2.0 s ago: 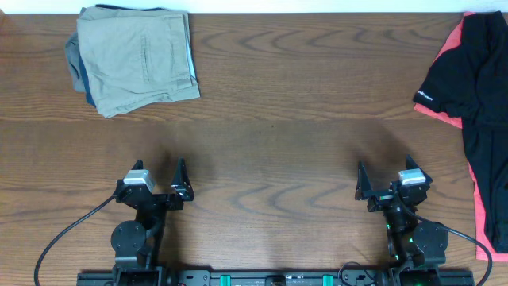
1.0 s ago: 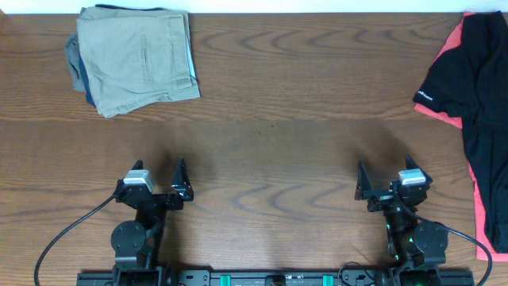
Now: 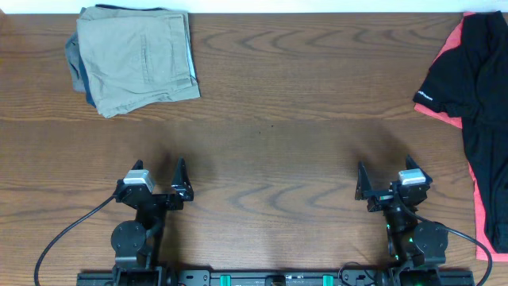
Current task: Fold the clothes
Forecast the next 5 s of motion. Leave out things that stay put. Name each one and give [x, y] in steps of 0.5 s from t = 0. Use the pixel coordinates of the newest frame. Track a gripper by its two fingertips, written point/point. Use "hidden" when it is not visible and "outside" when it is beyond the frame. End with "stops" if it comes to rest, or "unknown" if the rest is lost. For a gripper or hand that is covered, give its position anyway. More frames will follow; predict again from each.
robot's right gripper: [360, 163]/[403, 157] [360, 163]/[403, 157] [342, 172]/[376, 159] [345, 184]/[365, 157] [375, 99]/[419, 105] [388, 64]/[433, 64] [412, 88]/[447, 90] [413, 91]/[435, 92] [419, 94]/[426, 94] [426, 92]/[426, 92] [451, 64]/[451, 64]

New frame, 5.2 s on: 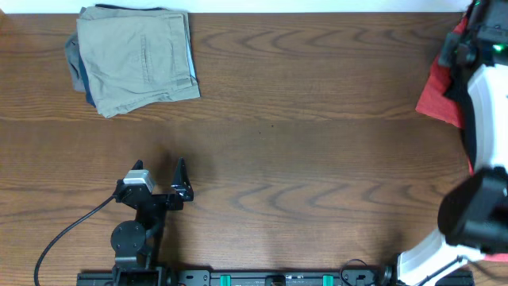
black t-shirt: [489, 106] [415, 80] [284, 118] [259, 129] stops
robot's right gripper: [467, 46]/[467, 46] outside [251, 63]/[251, 63] [246, 61]/[249, 59] [271, 74]/[311, 62] [313, 126]/[353, 125] [318, 157]/[344, 160] [318, 154]/[338, 157] [323, 162]/[337, 164] [325, 160]/[334, 162] [329, 161]/[329, 161]

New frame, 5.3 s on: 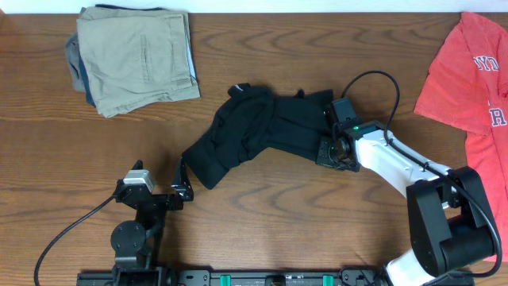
black t-shirt: [260, 131] [262, 133] [290, 144] [300, 152] stops
robot's left gripper: [142, 161]/[181, 159] [142, 161]/[181, 159] [142, 161]/[181, 159] [143, 161]/[181, 159] [177, 163]/[206, 168] [186, 151]/[218, 163] [214, 108]/[252, 123] [231, 101]/[263, 115] [240, 101]/[270, 114] [249, 94]/[278, 108] [263, 96]/[276, 102]
robot's right gripper: [329, 162]/[329, 162] [365, 141]/[365, 141] [414, 160]/[414, 160] [421, 178]/[421, 178] [427, 188]/[427, 188] [430, 187]/[430, 187] [428, 187]/[428, 187] [428, 187]/[428, 187] [428, 186]/[428, 186] [424, 179]/[424, 179] [417, 173]/[417, 173]

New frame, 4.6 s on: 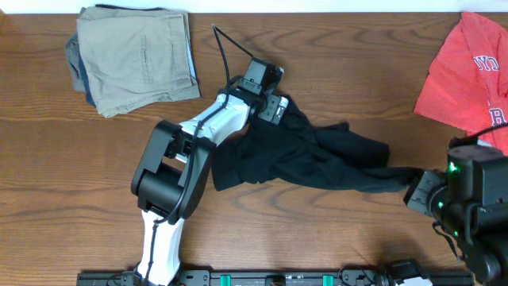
black t-shirt: [301, 154] [300, 155] [300, 155] [300, 154] [300, 152] [294, 160] [295, 176] [297, 193] [311, 153] [312, 135] [313, 136]
robot's left gripper: [253, 93]/[279, 105] [265, 97]/[278, 102] [267, 99]/[279, 105] [272, 105]/[273, 105] [262, 92]/[263, 92] [204, 126]/[205, 126] [89, 194]/[90, 194] [98, 132]/[100, 132] [188, 30]/[189, 30] [175, 60]/[214, 64] [181, 126]/[223, 129]
robot's right gripper: [422, 177]/[422, 177] [417, 173]/[417, 173] [417, 172]/[417, 172] [417, 172]/[417, 172] [416, 170]/[416, 170] [417, 168]/[417, 168] [448, 155]/[448, 155] [499, 122]/[499, 122] [454, 46]/[454, 46] [416, 65]/[457, 83] [405, 101]/[449, 118]

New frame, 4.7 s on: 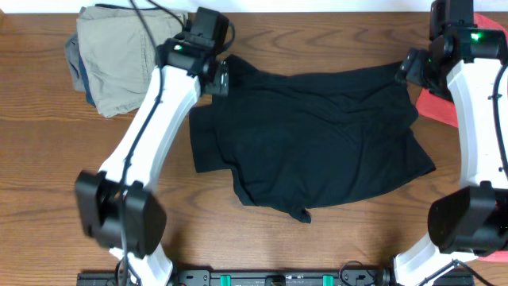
robot's left gripper: [171, 79]/[211, 83] [194, 152]/[234, 156] [221, 183]/[257, 189] [235, 200]/[253, 201] [235, 203]/[236, 203] [221, 177]/[248, 180] [202, 205]/[239, 210] [202, 214]/[240, 217] [204, 213]/[242, 215] stops
robot's right gripper: [409, 81]/[451, 99] [402, 106]/[446, 123] [394, 124]/[436, 140] [382, 133]/[422, 149] [382, 134]/[421, 150] [382, 135]/[421, 152] [407, 136]/[443, 159] [430, 158]/[455, 184] [429, 157]/[447, 178] [425, 161]/[441, 179] [422, 162]/[435, 175]

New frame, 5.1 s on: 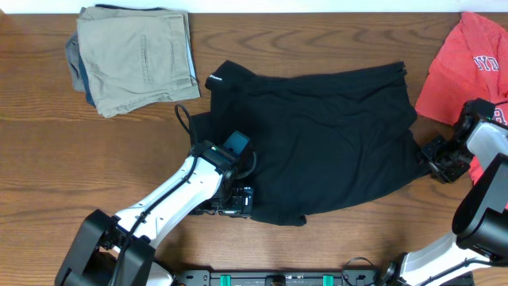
black t-shirt: [307, 141] [307, 141] [306, 137] [312, 136] [317, 138] [318, 134] [318, 129] [319, 123] [316, 123] stops
robot's left gripper: [206, 211]/[243, 214] [214, 218]/[244, 218] [226, 224]/[258, 229] [222, 223]/[256, 224] [243, 207]/[275, 208] [258, 208]/[259, 208] [239, 147]/[239, 147] [221, 140]/[249, 134] [260, 174]/[285, 175] [262, 169]/[287, 171] [258, 167]/[259, 167]
robot's right gripper: [421, 162]/[434, 176] [427, 168]/[427, 169] [451, 147]/[451, 147] [466, 148]/[466, 148] [469, 150]/[469, 150] [464, 149]/[464, 149] [460, 149]/[460, 149] [449, 144]/[449, 144] stops

